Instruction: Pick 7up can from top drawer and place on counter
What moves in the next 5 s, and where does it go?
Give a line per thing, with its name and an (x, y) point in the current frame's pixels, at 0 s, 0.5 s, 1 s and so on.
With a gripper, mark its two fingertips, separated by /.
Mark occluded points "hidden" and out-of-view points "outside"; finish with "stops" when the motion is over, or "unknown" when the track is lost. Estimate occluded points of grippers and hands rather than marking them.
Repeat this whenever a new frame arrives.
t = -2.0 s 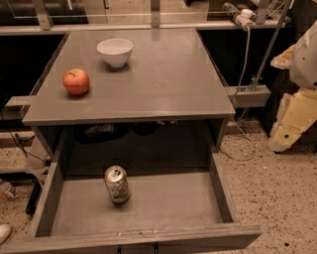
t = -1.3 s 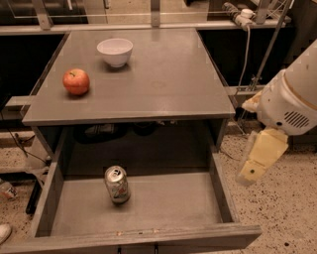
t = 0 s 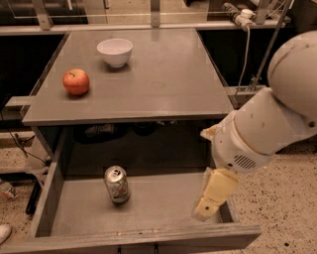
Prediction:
robot gripper with yellow fingers: (199, 217)/(202, 133) (191, 217)/(199, 137) (184, 218)/(196, 140) (176, 219)/(193, 144) (168, 219)/(188, 148) (154, 218)/(177, 150) (130, 217)/(155, 149) (113, 217)/(138, 150) (110, 220)/(134, 152) (103, 214)/(127, 149) (104, 207)/(129, 146)

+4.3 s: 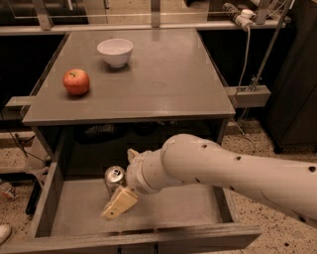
silver-green 7up can: (117, 185) (117, 185) (117, 185) (117, 185) (117, 185) (117, 185) (117, 185) (117, 185) (117, 185) (117, 185) (116, 178)
robot gripper with yellow fingers: (105, 217)/(129, 151) (103, 209)/(127, 146) (105, 205)/(132, 144) (115, 204)/(145, 147) (111, 206)/(141, 148) (99, 210)/(129, 149) (100, 211)/(128, 149) (102, 208)/(128, 151) (103, 204)/(125, 156) (105, 194)/(118, 165) (105, 187)/(118, 159)

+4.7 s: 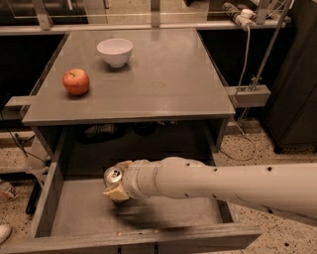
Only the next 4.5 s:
silver-green 7up can: (116, 185) (116, 175) (121, 154) (128, 124) (131, 87) (132, 67) (133, 68) (135, 71) stops
robot gripper with yellow fingers: (105, 193)/(117, 165) (104, 184)/(118, 155) (107, 163)/(123, 133) (112, 132)/(128, 103) (115, 95)/(132, 68) (115, 72)/(132, 52) (118, 70)/(133, 53) (120, 72)/(134, 56) stops

